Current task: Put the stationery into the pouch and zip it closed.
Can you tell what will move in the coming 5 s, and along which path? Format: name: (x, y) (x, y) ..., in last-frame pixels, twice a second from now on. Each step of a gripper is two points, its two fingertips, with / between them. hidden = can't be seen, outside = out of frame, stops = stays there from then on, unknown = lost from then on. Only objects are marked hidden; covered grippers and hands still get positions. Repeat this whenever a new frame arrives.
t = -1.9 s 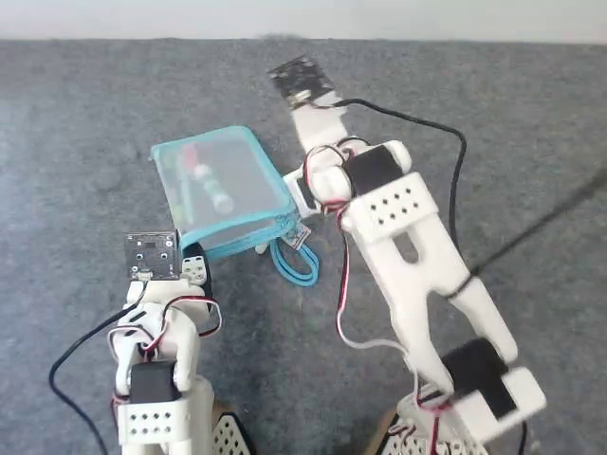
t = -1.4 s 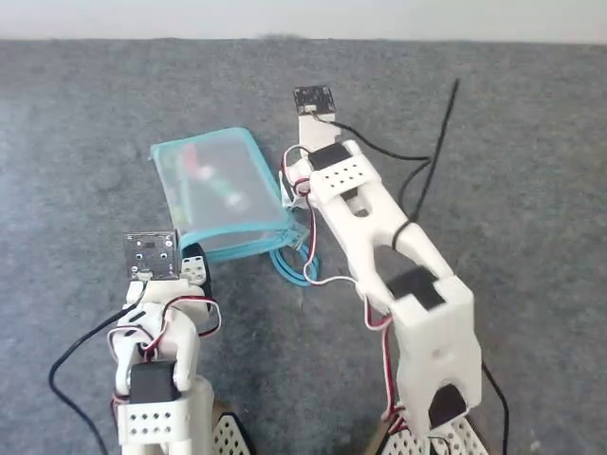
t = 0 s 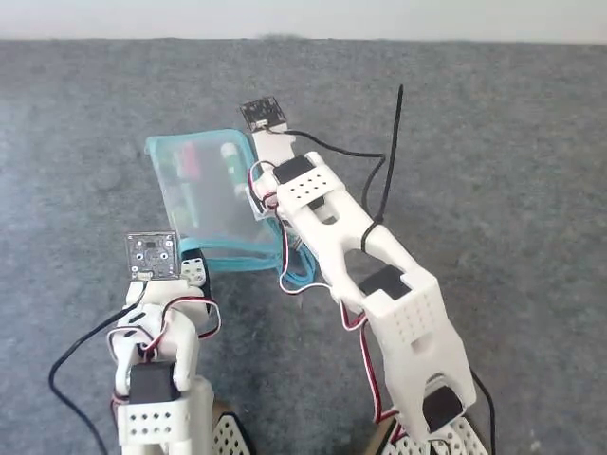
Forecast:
mesh pouch with blue zipper: (216, 199) (224, 195) (224, 195) (224, 195) (224, 195) (224, 195) (224, 195) (224, 195) (224, 195) (224, 195) (196, 185)
pastel yellow and lilac pen: hidden (325, 210) (391, 207) (401, 243) (410, 279) (399, 293) (355, 273) (311, 254) (282, 264) (246, 226) (190, 186)
green and white glue stick: (235, 169) (243, 164) (243, 164) (243, 164) (243, 164) (243, 164) (243, 164) (243, 164) (243, 164) hidden (203, 151)
pink eraser: (190, 160) (209, 156) (209, 156) (209, 156) (209, 156) (209, 156) (209, 156) (209, 156) (209, 156) hidden hidden
right gripper: (273, 218)/(283, 214) (318, 208)/(329, 206) (377, 189)/(390, 185) (388, 225)/(400, 221) (399, 261)/(411, 257) (393, 282)/(405, 277) (364, 281)/(375, 273) (335, 280)/(344, 268) (302, 283)/(310, 273) (259, 240)/(267, 230) (214, 211)/(228, 199)

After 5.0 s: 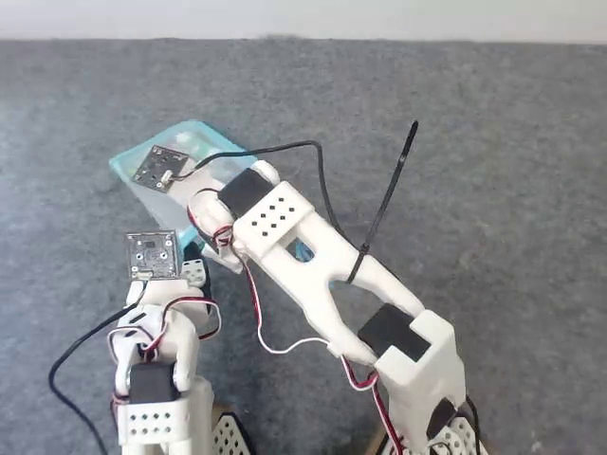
mesh pouch with blue zipper: (196, 185) (206, 186) (208, 187) (208, 187) (208, 187) (208, 187) (209, 187) stops
pastel yellow and lilac pen: (190, 186) (196, 185) (197, 185) (197, 185) (196, 184) (196, 184) (197, 184) (197, 184) (197, 184) (197, 184) (203, 183)
green and white glue stick: (203, 151) (217, 153) (220, 154) (220, 154) (220, 154) (221, 154) (222, 154) (223, 155) stops
right gripper: (214, 211)/(228, 199) (288, 211)/(348, 149) (299, 233)/(345, 196) (290, 234)/(327, 210) (285, 231)/(302, 220) (295, 241)/(307, 234) (310, 255)/(321, 248) (316, 264)/(327, 255) (295, 253)/(311, 238) (293, 240)/(304, 232) (298, 237)/(307, 231)

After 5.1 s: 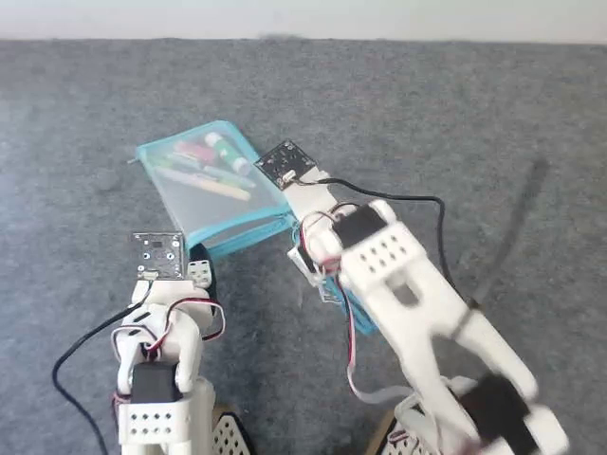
mesh pouch with blue zipper: (214, 188) (295, 215) (299, 219) (275, 212) (270, 210) (270, 210) (270, 210) (268, 208) (264, 205) (257, 200) (235, 183)
pastel yellow and lilac pen: (204, 183) (295, 207) (300, 212) (273, 202) (267, 199) (267, 199) (267, 199) (264, 197) (260, 195) (252, 190) (228, 173)
green and white glue stick: (229, 154) (338, 199) (345, 208) (316, 191) (309, 187) (309, 187) (309, 187) (306, 186) (303, 184) (293, 179) (262, 157)
pink eraser: (196, 152) (317, 182) (329, 187) (295, 172) (287, 169) (287, 169) (287, 169) (284, 168) (281, 167) (271, 164) (235, 149)
left gripper: (189, 243)/(198, 243) (227, 255)/(237, 257) (217, 252)/(226, 254) (201, 248)/(211, 249) (198, 247)/(208, 248) (198, 247)/(208, 248) (198, 247)/(208, 248) (198, 247)/(207, 248) (197, 246)/(206, 247) (197, 244)/(210, 245) (201, 236)/(233, 238)
right gripper: (299, 237)/(308, 230) (306, 280)/(315, 273) (308, 313)/(314, 304) (306, 328)/(312, 317) (311, 332)/(336, 284) (305, 303)/(336, 240) (300, 285)/(339, 231) (296, 275)/(328, 235) (292, 265)/(313, 240) (289, 248)/(300, 237) (286, 206)/(296, 198)

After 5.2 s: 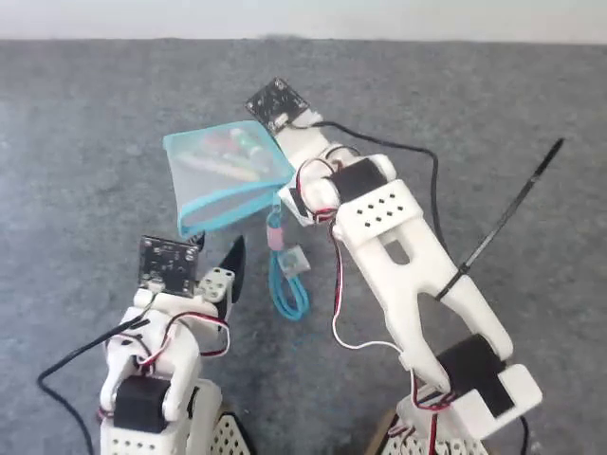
mesh pouch with blue zipper: (227, 176) (219, 179) (216, 184) (214, 187) (214, 187) (214, 187) (215, 187) (218, 191) (220, 193) stops
pastel yellow and lilac pen: (218, 167) (213, 170) (209, 173) (206, 174) (206, 174) (206, 174) (206, 175) (208, 180) (210, 183) stops
left gripper: (203, 232)/(242, 235) (237, 247)/(276, 258) (227, 245)/(267, 253) (221, 244)/(261, 250) (221, 244)/(261, 250) (221, 244)/(261, 250) (212, 243)/(252, 248) (169, 237)/(207, 234) (147, 233)/(173, 226) (155, 231)/(164, 226) (157, 230)/(165, 226)
right gripper: (285, 190)/(295, 182) (271, 191)/(281, 183) (265, 200)/(275, 192) (262, 206)/(271, 198) (262, 206)/(271, 198) (262, 206)/(271, 198) (263, 206)/(274, 198) (272, 208)/(286, 196) (281, 227)/(300, 208) (285, 253)/(305, 226) (280, 254)/(294, 219)

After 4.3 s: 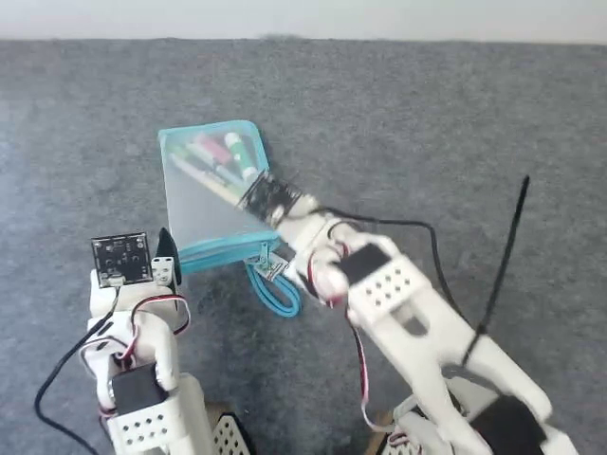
pink eraser: (213, 149) (214, 150) (215, 150) (215, 152) (214, 151) (211, 145) (208, 141) stops
right gripper: (286, 252)/(309, 228) (282, 254)/(299, 221) (278, 255)/(288, 214) (274, 257)/(284, 215) (270, 255)/(281, 216) (265, 246)/(272, 225) (266, 235)/(271, 224) (274, 224)/(280, 214) (281, 224)/(288, 211) (280, 229)/(289, 208) (270, 245)/(284, 213)

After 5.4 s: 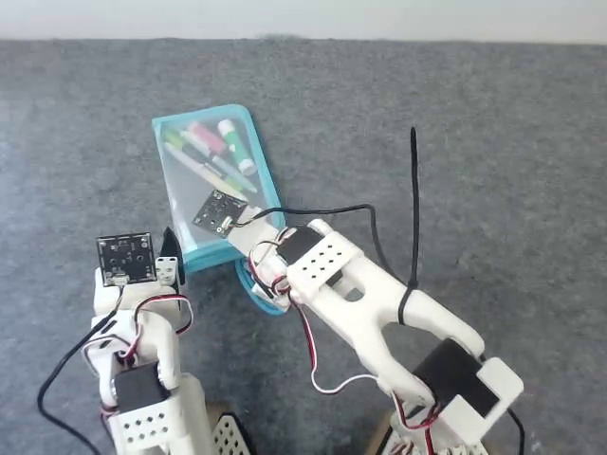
mesh pouch with blue zipper: (218, 188) (218, 188) (218, 188) (218, 188) (218, 188) (218, 188) (218, 188) (223, 186) (228, 177) (247, 195) (252, 201)
pastel yellow and lilac pen: (207, 174) (207, 174) (207, 174) (207, 174) (207, 174) (207, 174) (207, 174) (211, 173) (217, 167) (236, 187) (243, 194)
green and white glue stick: (237, 147) (237, 147) (237, 147) (237, 147) (237, 147) (237, 147) (237, 147) (239, 145) (245, 142) (266, 165) (270, 172)
pink eraser: (207, 137) (207, 137) (207, 137) (207, 137) (207, 137) (207, 137) (207, 137) (209, 137) (214, 138) (237, 162) (242, 168)
left gripper: (159, 229)/(168, 226) (159, 229)/(168, 226) (159, 229)/(168, 226) (160, 230)/(168, 226) (160, 231)/(169, 227) (160, 231)/(169, 227) (160, 231)/(169, 227) (158, 232)/(168, 229) (147, 226)/(203, 228) (146, 223)/(209, 231) (146, 223)/(210, 231)
right gripper: (259, 265)/(280, 238) (260, 270)/(272, 256) (285, 268)/(294, 259) (321, 265)/(331, 256) (323, 274)/(338, 259) (284, 266)/(307, 244) (280, 255)/(294, 244) (289, 226)/(298, 218) (295, 199)/(305, 192) (319, 222)/(329, 213) (326, 238)/(336, 229)

